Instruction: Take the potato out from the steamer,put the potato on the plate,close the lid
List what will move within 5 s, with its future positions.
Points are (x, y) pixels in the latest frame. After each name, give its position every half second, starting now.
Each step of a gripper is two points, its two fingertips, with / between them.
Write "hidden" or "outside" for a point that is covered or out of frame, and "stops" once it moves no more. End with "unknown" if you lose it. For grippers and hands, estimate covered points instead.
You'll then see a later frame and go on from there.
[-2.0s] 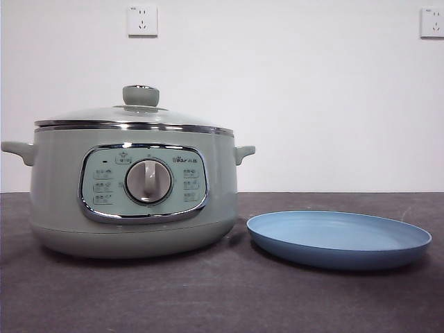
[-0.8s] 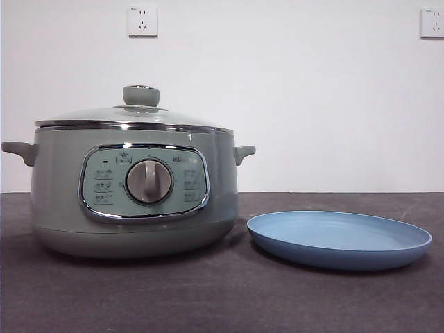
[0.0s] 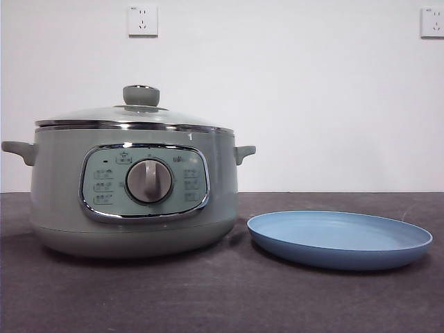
glass steamer lid with knob: (135, 112) (135, 112) (135, 112) (135, 112) (134, 112) (129, 94) (110, 29) (72, 6) (55, 1) hidden hidden
left gripper: outside (82, 6)/(115, 1) (110, 77)/(153, 67) (124, 103)/(165, 98) (126, 103)/(161, 102) (119, 83)/(156, 81) (108, 14)/(147, 15) outside outside outside outside
right gripper: outside outside outside outside outside outside outside outside (196, 30)/(236, 36) (142, 103)/(197, 113) (119, 153)/(174, 161)

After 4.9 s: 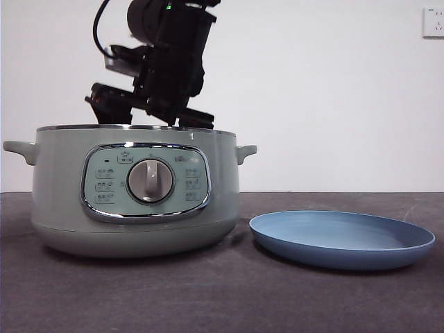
glass steamer lid with knob: hidden hidden (71, 2) (81, 3) (86, 3) (86, 3) (92, 5) (127, 21) (136, 85) (139, 105) (134, 111)
orange-brown potato: hidden (159, 106) hidden hidden (339, 223) (340, 222) (343, 223) stops
left gripper: outside outside outside outside outside outside outside outside (127, 69)/(162, 67) (130, 95)/(165, 92) (127, 104)/(163, 101)
right gripper: (113, 168)/(173, 178) (140, 99)/(177, 97) outside outside (314, 218)/(355, 215) (305, 216)/(364, 218) (311, 120)/(377, 130) (363, 18)/(413, 32) outside outside outside

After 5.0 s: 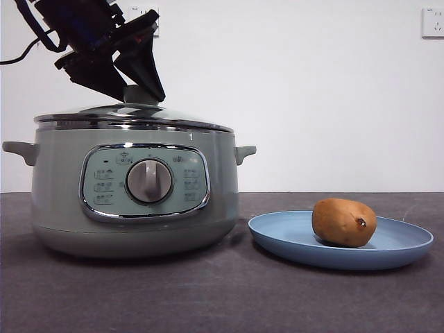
left gripper: (128, 103)/(163, 101) (123, 107)/(163, 106) (121, 110)/(164, 108) outside outside outside outside outside outside outside outside

